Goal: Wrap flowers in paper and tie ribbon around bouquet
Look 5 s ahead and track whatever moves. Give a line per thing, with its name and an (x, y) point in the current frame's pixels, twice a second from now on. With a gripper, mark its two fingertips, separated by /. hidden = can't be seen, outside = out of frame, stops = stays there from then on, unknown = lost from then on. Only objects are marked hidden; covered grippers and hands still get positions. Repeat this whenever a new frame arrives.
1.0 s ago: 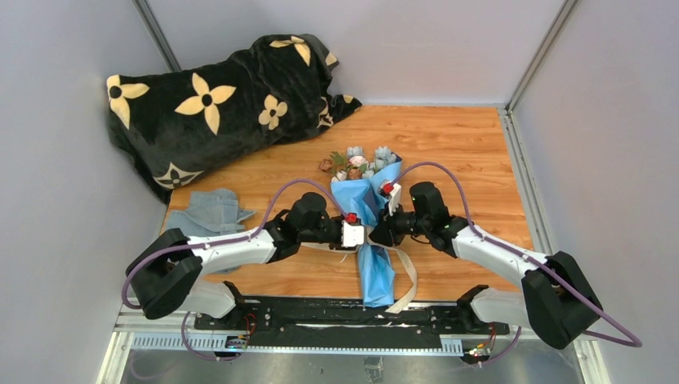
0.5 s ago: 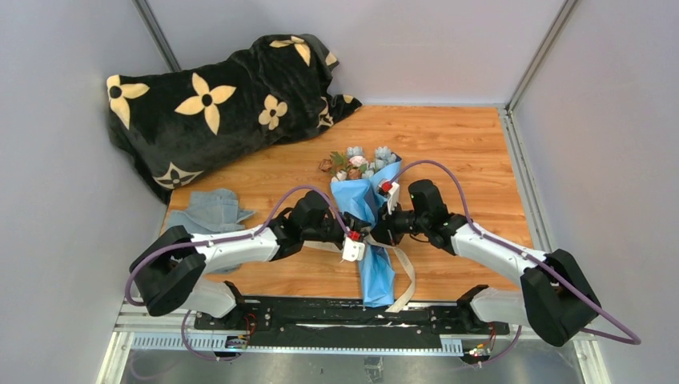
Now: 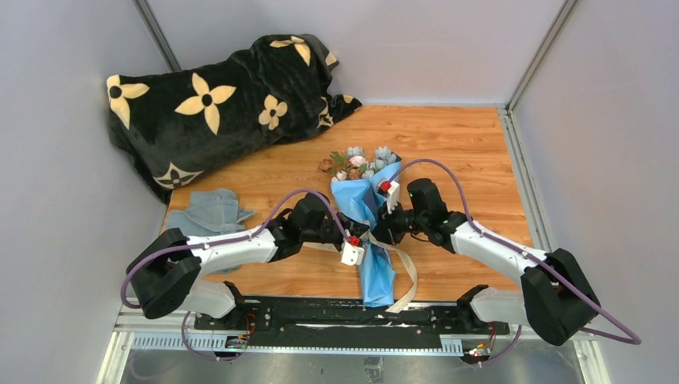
flower bouquet in blue paper: (368, 216) (368, 216) (368, 216) (368, 216) (363, 212) (350, 209) (340, 207) stops
beige ribbon: (382, 258) (380, 255) (378, 255) (377, 255) (376, 246) (359, 240) (344, 236) (343, 236) (341, 237) (338, 237) (336, 233)
robot's left gripper: (369, 229)/(369, 229) (361, 242)/(361, 242) (348, 217)/(344, 242) (347, 225)/(347, 237) (341, 227)/(341, 227) (320, 229)/(320, 229) (298, 234)/(298, 234) (301, 233)/(301, 233) (301, 234)/(301, 234) (295, 232)/(295, 232) (293, 229)/(293, 229)
robot's right gripper: (369, 237)/(370, 236) (373, 224)/(373, 224) (374, 223)/(374, 223) (374, 223)/(374, 223) (397, 218)/(397, 218) (414, 232)/(414, 232) (430, 238)/(430, 238) (372, 238)/(381, 223) (355, 234)/(357, 216) (365, 220)/(365, 220) (374, 218)/(374, 218)

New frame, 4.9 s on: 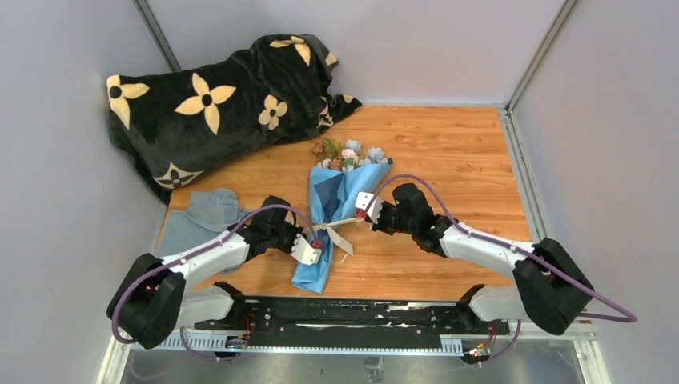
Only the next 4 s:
flower bouquet in blue paper: (336, 206) (341, 206) (347, 211) (349, 213) (349, 214) (352, 213) (359, 209) stops
beige ribbon: (335, 232) (338, 234) (354, 237) (353, 240) (345, 242) (347, 242) (358, 239) (362, 240) (356, 242)
robot's left gripper: (292, 229)/(292, 229) (296, 229)/(296, 229) (324, 254)/(324, 254) (322, 236)/(316, 259) (331, 261)/(319, 282) (342, 267)/(330, 285) (347, 258)/(339, 273) (355, 246)/(347, 274) (272, 184)/(288, 214)
robot's right gripper: (370, 216)/(370, 216) (383, 224)/(383, 224) (386, 216)/(399, 195) (367, 249)/(371, 242) (360, 254)/(366, 245) (367, 251)/(367, 251) (382, 279)/(382, 279) (405, 221)/(425, 216) (444, 180)/(469, 183)

